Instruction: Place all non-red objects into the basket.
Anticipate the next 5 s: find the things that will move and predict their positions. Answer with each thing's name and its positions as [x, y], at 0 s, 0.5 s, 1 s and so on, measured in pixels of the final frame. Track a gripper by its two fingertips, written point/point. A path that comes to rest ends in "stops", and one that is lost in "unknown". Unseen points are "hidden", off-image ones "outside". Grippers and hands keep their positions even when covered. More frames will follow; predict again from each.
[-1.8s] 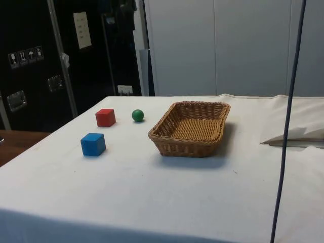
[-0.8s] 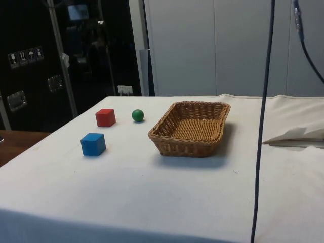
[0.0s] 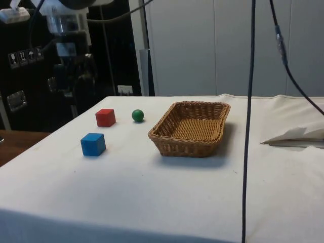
black robot gripper: [71, 104]/[90, 94] [74, 115]/[91, 104] [76, 126]/[93, 114] [79, 136]/[94, 123] [82, 141]/[97, 127] [83, 147]/[99, 133] [83, 151]/[98, 137] [83, 151]/[98, 137] [83, 151]/[98, 137] [84, 151]/[97, 138] [85, 149]/[95, 138]

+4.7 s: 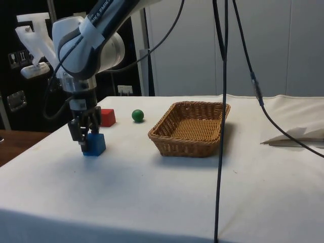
blue cube: [93, 144] [92, 141] [97, 123] [103, 104] [116, 90] [133, 78] [151, 69] [168, 72] [181, 80] [190, 93] [197, 108]
black robot gripper: [85, 150]/[96, 139] [85, 147]/[94, 138] [90, 129]/[99, 120] [96, 110]/[104, 102] [109, 95]/[117, 88] [127, 83]/[134, 76] [145, 73]/[151, 67] [163, 77]/[168, 70] [177, 85]/[180, 78] [186, 99]/[189, 90] [193, 114]/[197, 105]

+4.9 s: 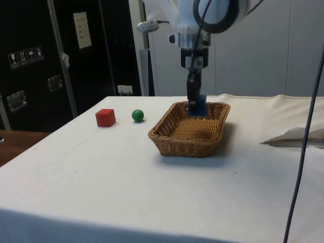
blue cube: [197, 105] [199, 119] [199, 120] stops
black robot gripper: [193, 111]/[196, 103] [195, 125]/[198, 116] [191, 117]/[195, 108] [187, 110]/[192, 100] [182, 100]/[187, 90] [166, 87]/[173, 78] [149, 84]/[157, 76] [135, 93]/[144, 85] [130, 100]/[139, 92] [130, 103]/[139, 95] [132, 109]/[141, 101]

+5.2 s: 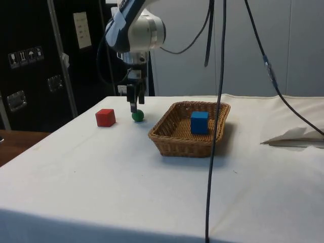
green ball: [138, 115] [138, 115] [138, 115] [138, 114] [138, 112] [138, 110] [143, 99] [147, 87] [154, 78] [161, 69] [167, 64]
black robot gripper: [134, 112]/[142, 103] [135, 118]/[143, 110] [133, 118]/[141, 111] [133, 117]/[141, 110] [134, 116]/[140, 110] [134, 115]/[139, 109] [139, 103]/[144, 98] [143, 91]/[148, 86] [149, 82]/[154, 77] [156, 74]/[161, 69] [162, 69]/[167, 64]

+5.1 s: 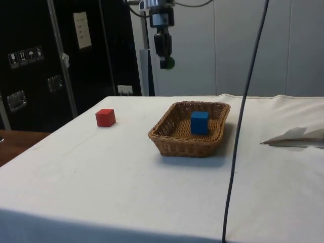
green ball: [169, 63] [170, 65] [176, 78] [181, 92] [185, 104] [180, 116] [176, 127] stops
black robot gripper: [164, 68]/[169, 63] [166, 71]/[170, 65] [171, 84]/[176, 78] [177, 98]/[181, 91] [181, 110]/[185, 103] [179, 117]/[183, 108] [177, 124]/[182, 114] [173, 116]/[179, 106] [164, 103]/[172, 95] [149, 89]/[159, 82] [138, 77]/[148, 71]

